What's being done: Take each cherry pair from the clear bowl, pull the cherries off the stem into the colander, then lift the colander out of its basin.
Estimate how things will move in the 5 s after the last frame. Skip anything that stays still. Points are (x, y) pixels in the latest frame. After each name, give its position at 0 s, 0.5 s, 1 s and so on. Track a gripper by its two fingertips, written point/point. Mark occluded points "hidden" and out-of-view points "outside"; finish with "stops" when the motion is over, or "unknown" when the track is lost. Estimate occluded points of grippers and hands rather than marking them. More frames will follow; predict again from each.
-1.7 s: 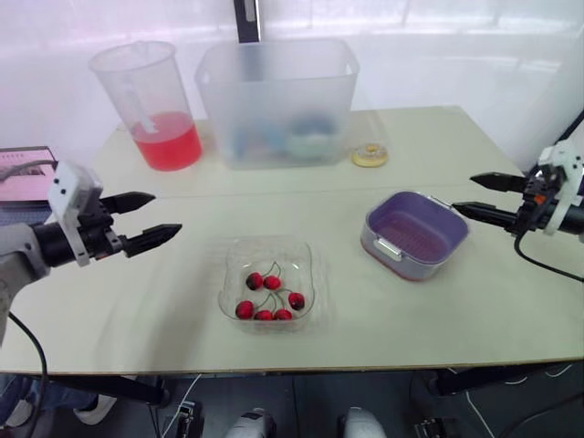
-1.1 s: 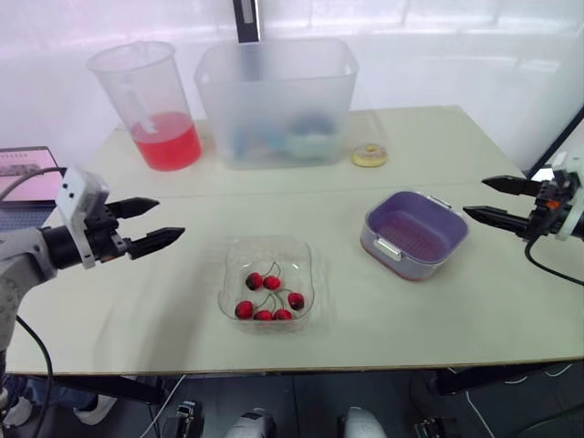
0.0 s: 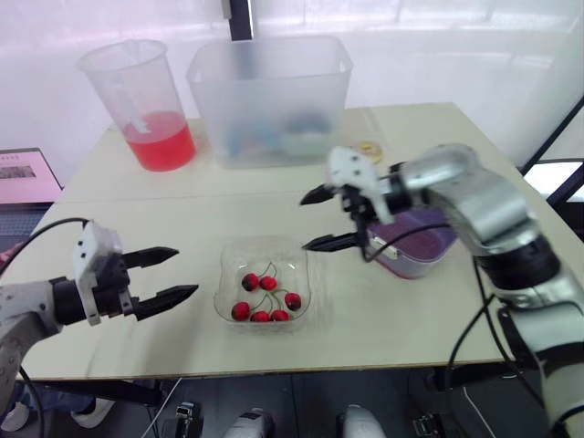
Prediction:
red cherry: (270, 283) (270, 283) (270, 283) (269, 283) (268, 283) hidden (223, 230) (219, 223) (223, 218) stops
red cherry: (253, 281) (251, 282) (249, 283) (248, 281) (248, 278) (239, 270) (203, 241) (198, 234) (203, 228) (200, 224) (198, 222)
green forked cherry stem: (272, 269) hidden hidden hidden hidden hidden (218, 214) hidden (217, 203) (217, 198) (216, 196)
left gripper: (179, 251)/(199, 287) (172, 253)/(194, 288) (165, 255)/(189, 290) (162, 260)/(187, 294) (162, 262)/(186, 295) (167, 241)/(192, 271) (185, 189)/(207, 204) (221, 185)/(235, 197) (225, 189)/(229, 193) (227, 185)/(229, 188) (226, 183)/(228, 186)
right gripper: (299, 203)/(302, 247) (276, 238)/(285, 268) (254, 272)/(267, 288) (255, 279)/(266, 291) (262, 276)/(269, 287) (252, 260)/(257, 269) (218, 224)/(216, 231) (212, 217)/(210, 223) (215, 211)/(213, 217) (216, 210)/(213, 216) (256, 201)/(267, 232)

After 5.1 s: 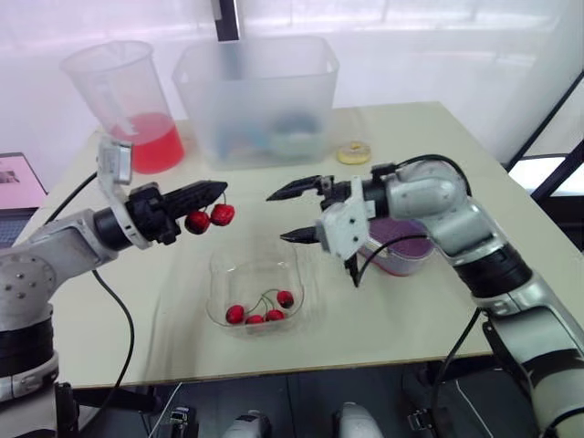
red cherry: (222, 214) (235, 214) (237, 214) (242, 222) (277, 236) (382, 191) (405, 234) hidden hidden hidden hidden
red cherry: (197, 222) (211, 223) (213, 225) (216, 226) (217, 223) (218, 222) (222, 221) (234, 219) (239, 221) (244, 232) (286, 237)
green forked cherry stem: (216, 195) (230, 194) (233, 195) (235, 197) (234, 198) (235, 197) (237, 195) (249, 193) (256, 194) stops
left gripper: (225, 183)/(227, 185) (239, 182)/(241, 184) (243, 182)/(245, 185) (246, 182)/(248, 185) (245, 180)/(247, 182) (246, 179)/(247, 181) (248, 177)/(250, 180) (259, 174)/(261, 177) (266, 175)/(268, 178) stops
right gripper: (266, 199)/(280, 236) (258, 211)/(255, 224) (247, 211)/(243, 220) (240, 218)/(236, 224) (275, 233)/(272, 240) (380, 184)/(374, 193) (388, 205)/(374, 222) (290, 205)/(285, 223) (240, 215)/(236, 224) (237, 230)/(234, 238) (281, 236)/(278, 242)

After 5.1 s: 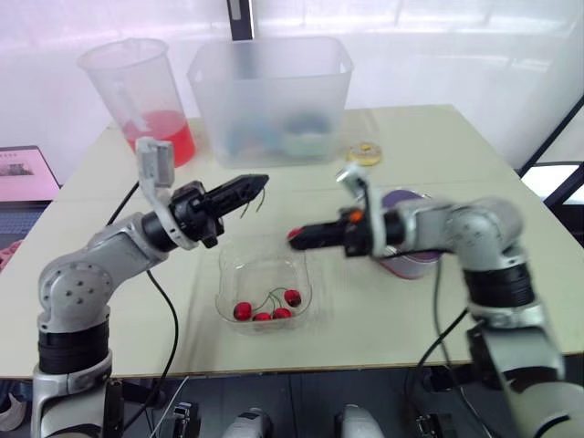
red cherry: (297, 238) (383, 215) (389, 222) hidden (387, 220) (390, 220) (388, 218) (392, 219) stops
green forked cherry stem: (255, 198) (239, 213) (215, 223) (139, 273) (124, 295) (126, 299) (126, 299) (126, 299) (126, 299) (126, 299) hidden
left gripper: (267, 175)/(269, 178) (251, 190)/(253, 192) (228, 201)/(230, 203) (154, 254)/(156, 256) (111, 276)/(114, 278) (89, 249)/(106, 258) (166, 237)/(178, 275) (160, 239)/(178, 284) (154, 241)/(178, 283) (154, 243)/(183, 281) (167, 240)/(194, 279)
right gripper: (292, 236)/(288, 243) (382, 208)/(375, 218) (382, 173)/(375, 197) (324, 188)/(334, 232) (324, 192)/(333, 237) (335, 198)/(341, 241) (328, 216)/(334, 262) (287, 232)/(294, 277) (278, 256)/(287, 290) (278, 282)/(289, 304) (284, 282)/(292, 303)

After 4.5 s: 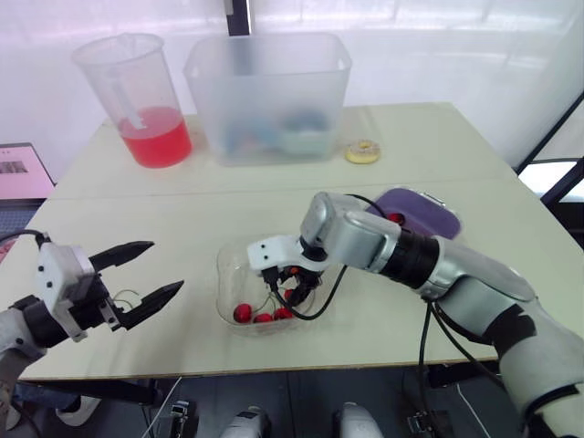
red cherry: (292, 297) (294, 295) (296, 293) (298, 291) (290, 247) (283, 202) (275, 158) (278, 171) (279, 177) stops
red cherry: (283, 315) (288, 313) (293, 312) (297, 310) (280, 265) (262, 219) (244, 173) (256, 187) (261, 193) stops
red cherry: (263, 319) (263, 318) (264, 318) (265, 317) (266, 314) (268, 311) stops
green forked cherry stem: (276, 296) (279, 295) (281, 294) (284, 294) (275, 243) (266, 193) (257, 142) (263, 158) (266, 167) stops
green forked cherry stem: (266, 304) (267, 303) (268, 303) (269, 302) (268, 298) (267, 295) stops
left gripper: (154, 243)/(183, 281) (167, 240)/(194, 279) (179, 237)/(204, 276) (192, 234)/(214, 274) (187, 209)/(213, 241) (183, 184)/(211, 209) (179, 159)/(210, 176) (219, 153)/(248, 161) (248, 149)/(271, 151) (258, 150)/(269, 152) (265, 149)/(267, 152)
right gripper: (278, 282)/(289, 304) (284, 282)/(292, 303) (289, 283)/(294, 303) (295, 283)/(297, 302) (289, 239)/(287, 257) (283, 196)/(278, 213) (276, 152)/(268, 168) (282, 165)/(272, 180) (284, 171)/(273, 185) (282, 170)/(270, 188) (298, 167)/(282, 193)

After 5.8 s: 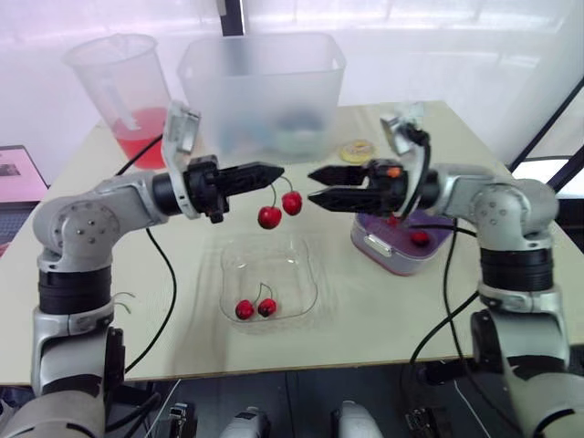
red cherry: (292, 203) (297, 207) (303, 217) (335, 214) (379, 206) (389, 231) hidden hidden hidden hidden (382, 228)
red cherry: (269, 217) (275, 221) (276, 224) (270, 225) (266, 224) (266, 221) (272, 215) (272, 214) (271, 217) (276, 245) (330, 248)
left gripper: (282, 168)/(284, 171) (288, 170)/(289, 173) (291, 172)/(293, 175) (289, 173)/(290, 176) (283, 173)/(285, 176) (281, 170)/(283, 173) (287, 161)/(289, 164) (287, 159)/(289, 162) (286, 160)/(287, 163) (285, 159)/(287, 162) (276, 157)/(278, 160)
right gripper: (308, 175)/(307, 196) (301, 191)/(296, 207) (301, 209)/(293, 222) (332, 207)/(326, 220) (381, 195)/(371, 210) (381, 210)/(366, 232) (292, 199)/(286, 217) (272, 201)/(264, 216) (271, 207)/(260, 219) (276, 235)/(265, 248) (329, 239)/(319, 253)

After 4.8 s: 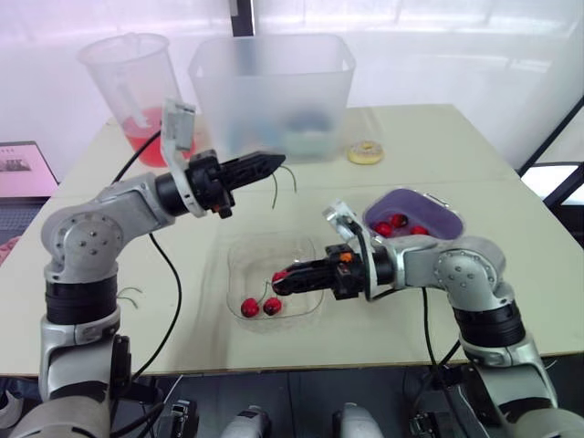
red cherry: (419, 233) (412, 229) hidden (411, 227) (411, 227) (411, 227) hidden hidden (407, 227) stops
red cherry: (383, 229) (380, 225) (381, 224) (381, 221) hidden (381, 221) (378, 219) hidden (377, 219) (377, 219) hidden
red cherry: (283, 282) (400, 197) (398, 237) (390, 233) (388, 233) hidden (381, 230) hidden hidden (381, 230) hidden
red cherry: (246, 309) (246, 309) (246, 309) (246, 309) (246, 309) (246, 309) (246, 309) (246, 309) (246, 309) (246, 309) (256, 283)
green forked cherry stem: (283, 181) (266, 184) (262, 188) (184, 238) (139, 290) (131, 301) hidden (128, 304) stops
green forked cherry stem: (266, 291) (266, 291) (266, 291) (266, 291) (266, 291) (266, 291) (266, 291) (266, 291) (266, 291) (262, 292) (269, 265)
left gripper: (284, 155)/(286, 158) (266, 160)/(267, 162) (261, 163)/(263, 166) (183, 217)/(185, 220) (134, 273)/(135, 275) (117, 240)/(139, 248) (176, 250)/(195, 281) (189, 274)/(207, 313) (177, 286)/(196, 325) (172, 291)/(193, 328) (178, 285)/(200, 321)
right gripper: (283, 271)/(272, 287) (399, 190)/(391, 201) (405, 210)/(390, 232) (345, 170)/(350, 206) (312, 183)/(319, 226) (312, 209)/(322, 254) (283, 223)/(288, 262) (253, 257)/(277, 297) (252, 287)/(276, 310) (259, 303)/(267, 313) (273, 274)/(281, 284)

